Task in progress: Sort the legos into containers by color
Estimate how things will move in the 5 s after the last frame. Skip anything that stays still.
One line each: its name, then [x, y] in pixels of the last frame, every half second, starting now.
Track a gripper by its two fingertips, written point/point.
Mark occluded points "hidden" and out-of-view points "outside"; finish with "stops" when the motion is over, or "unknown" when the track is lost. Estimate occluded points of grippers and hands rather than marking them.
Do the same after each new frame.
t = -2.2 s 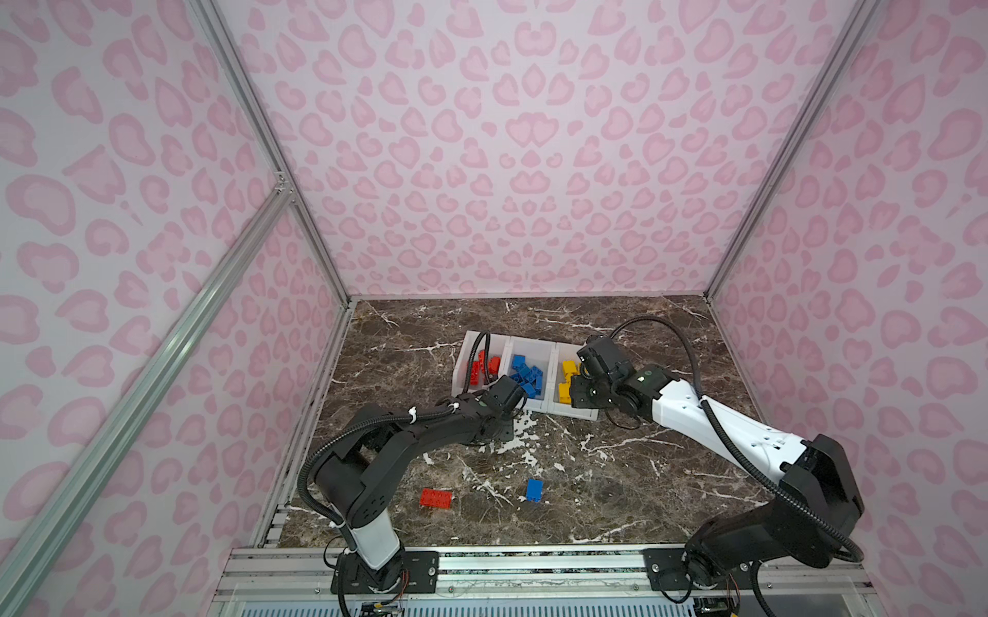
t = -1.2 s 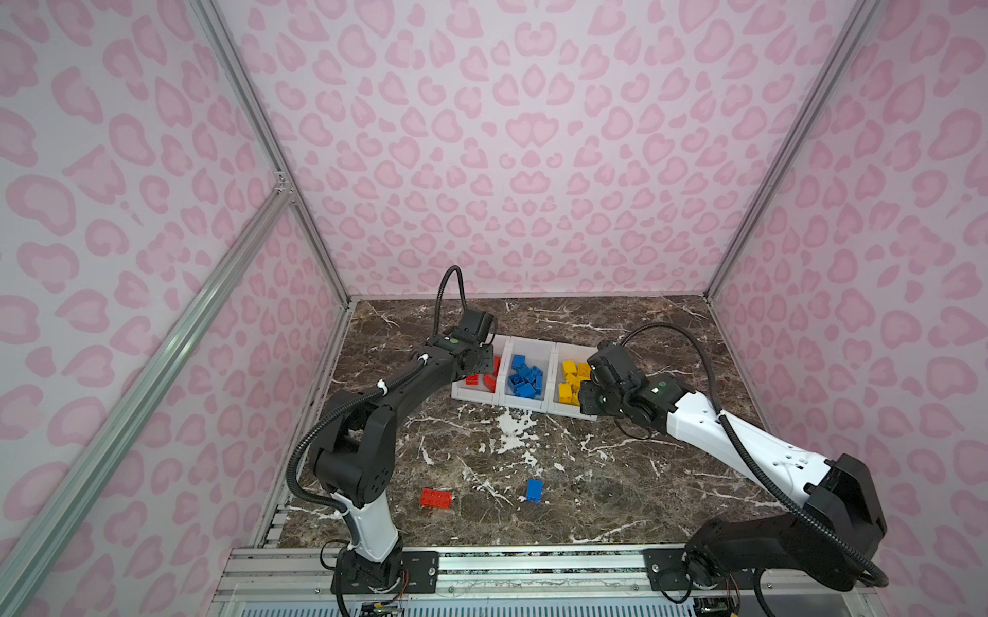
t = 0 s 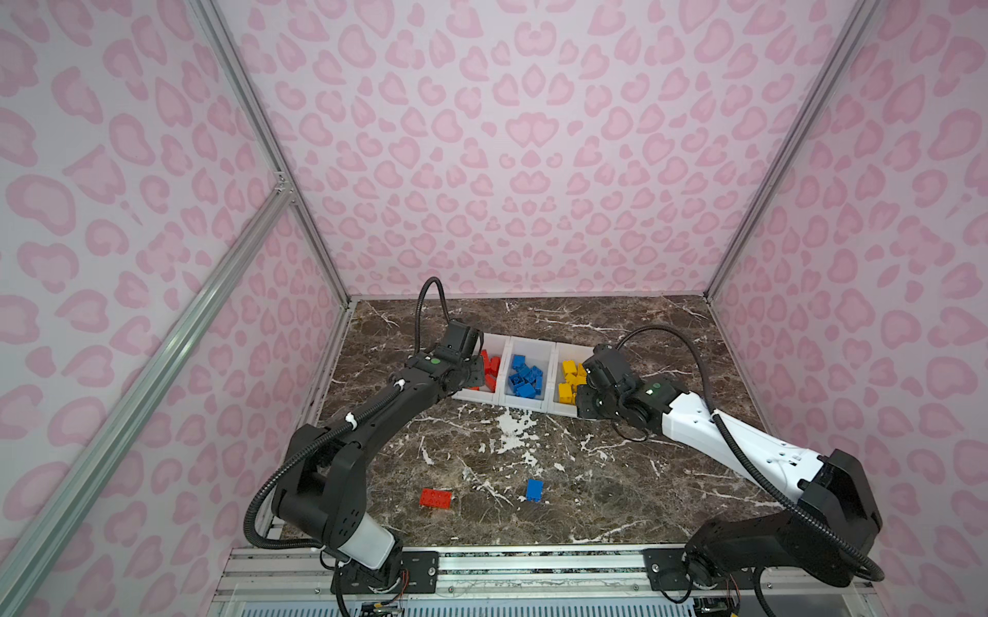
blue lego brick: [534, 489] [534, 489] [534, 489] hidden hidden hidden hidden [525, 376] stops
robot's left gripper: [456, 371]/[479, 369] [444, 395]/[467, 392] [435, 408]/[459, 403] [433, 414]/[457, 409] [433, 414]/[457, 409] [432, 413]/[456, 408] [427, 420]/[451, 413] [425, 442]/[449, 434] [426, 453]/[451, 446] [426, 477]/[452, 466] [428, 510]/[454, 490]
robot's right gripper: [576, 401]/[598, 401] [546, 453]/[568, 445] [525, 481]/[552, 470] [527, 487]/[553, 475] [534, 494]/[553, 485] [535, 491]/[547, 486] [521, 398]/[532, 394] [525, 364]/[543, 360] [527, 367]/[550, 361] [529, 373]/[552, 368] [529, 378]/[551, 372]

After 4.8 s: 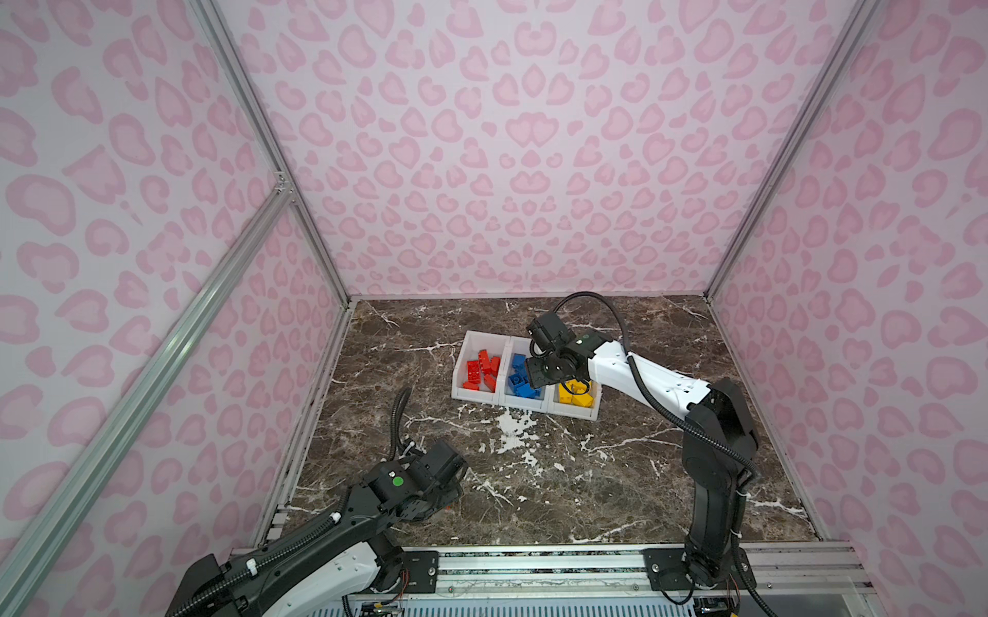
long red lego brick: hidden hidden [438, 497] [443, 495] hidden hidden [479, 374] stops
robot's left gripper: [427, 503]/[454, 486] [432, 509]/[458, 488] [434, 495]/[458, 478] [439, 491]/[453, 482] [450, 452]/[462, 446] [466, 368]/[477, 363] [463, 364]/[484, 357] [438, 360]/[461, 351] [354, 382]/[389, 367] [356, 394]/[393, 379] [374, 384]/[411, 377]
robot's right gripper: [529, 377]/[552, 371] [530, 379]/[553, 374] [533, 382]/[556, 377] [535, 383]/[558, 378] [542, 383]/[565, 378] [556, 385]/[580, 381] [563, 385]/[587, 382] [581, 377]/[606, 376] [655, 377]/[684, 386] [661, 397]/[702, 407] [658, 383]/[697, 391]

